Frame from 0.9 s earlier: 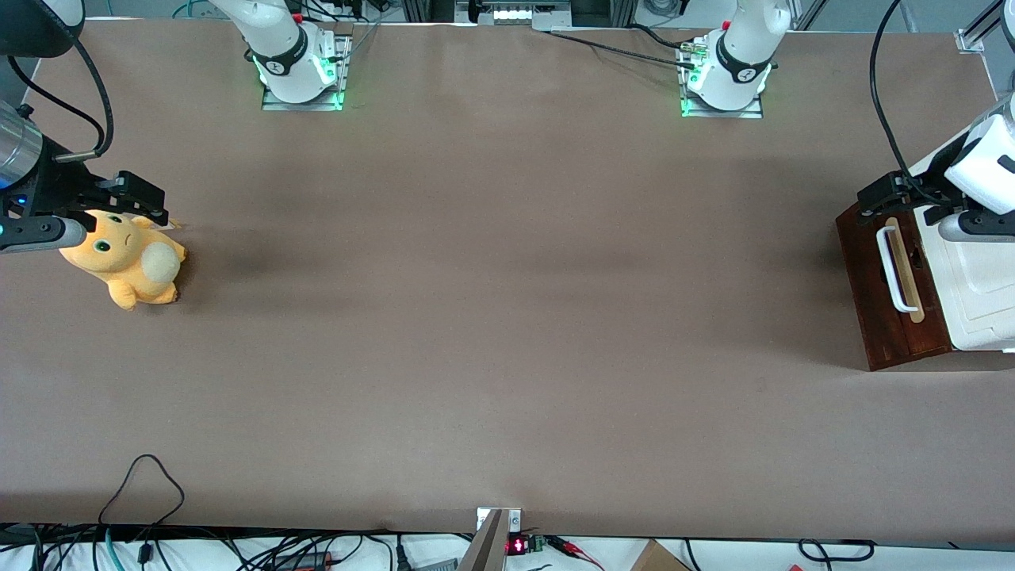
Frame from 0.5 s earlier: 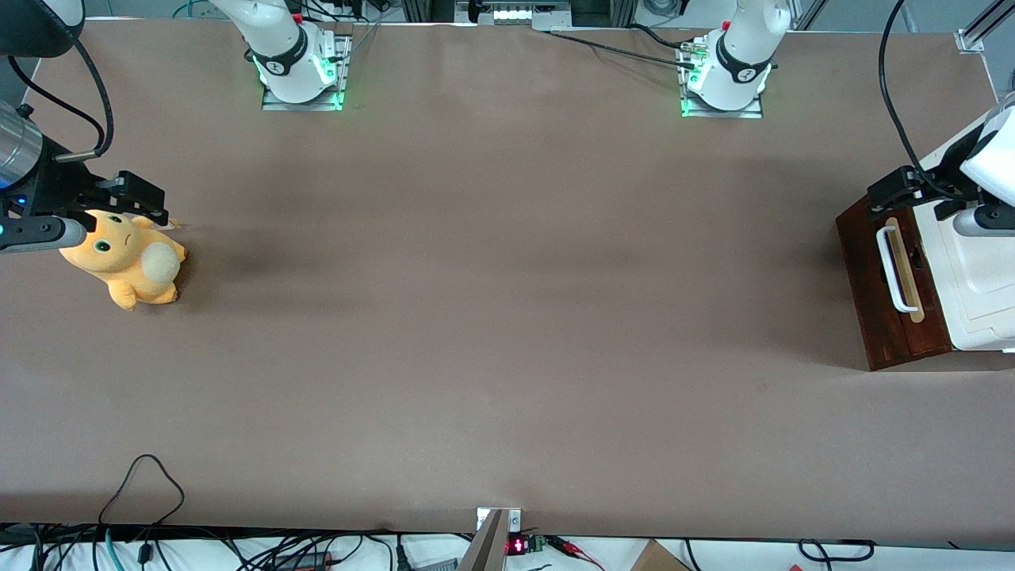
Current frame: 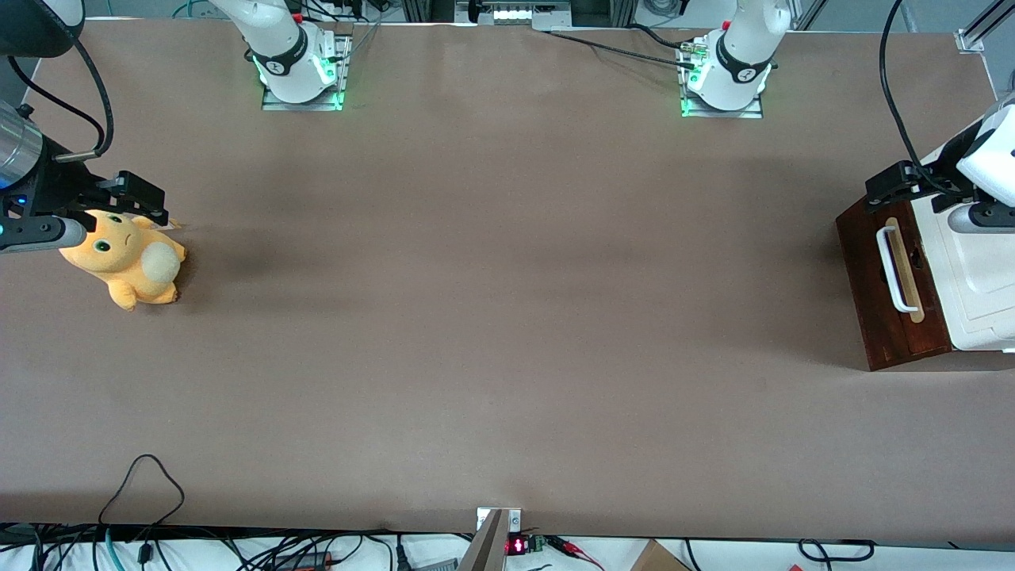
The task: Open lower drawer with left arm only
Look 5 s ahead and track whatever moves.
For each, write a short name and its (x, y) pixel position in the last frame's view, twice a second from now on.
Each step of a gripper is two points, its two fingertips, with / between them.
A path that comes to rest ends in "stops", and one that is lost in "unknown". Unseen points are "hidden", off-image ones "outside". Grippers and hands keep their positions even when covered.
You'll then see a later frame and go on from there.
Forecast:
gripper: (867, 208)/(931, 208) (869, 209)/(934, 211) (890, 228)/(969, 221) (859, 255)/(920, 239) (847, 263)/(889, 252) (880, 279)/(919, 270) (889, 277)/(915, 272) (889, 276)/(912, 271) (895, 275)/(909, 272) stops

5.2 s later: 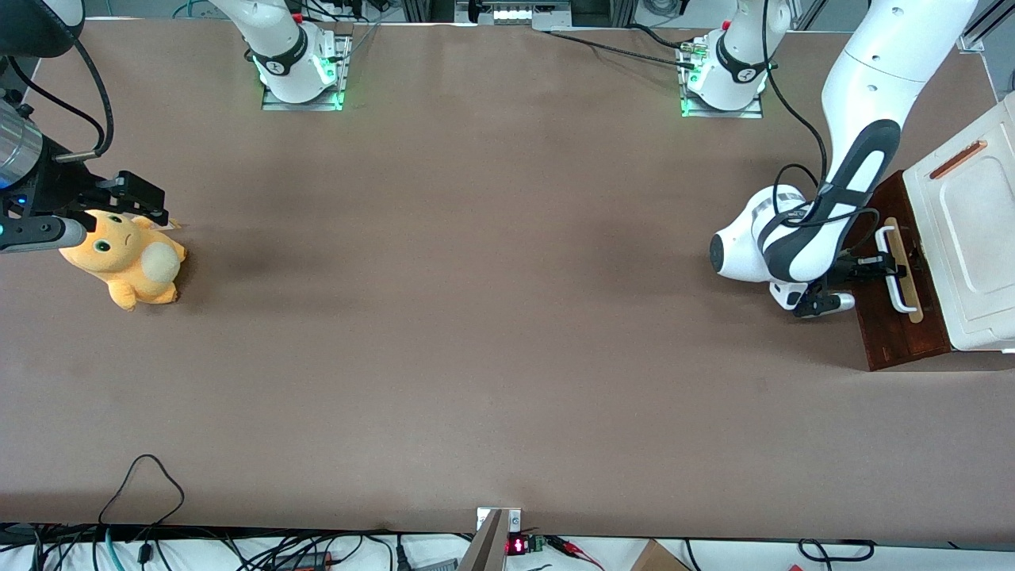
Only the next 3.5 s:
wooden drawer with white handle: (934, 270) (900, 272) (875, 273) stops
gripper: (898, 274)/(906, 272) (859, 279)/(867, 277) (836, 281)/(843, 280) (807, 284)/(841, 274) (776, 279)/(831, 268) (781, 254)/(843, 242) (830, 230)/(891, 227) (832, 223)/(895, 221)

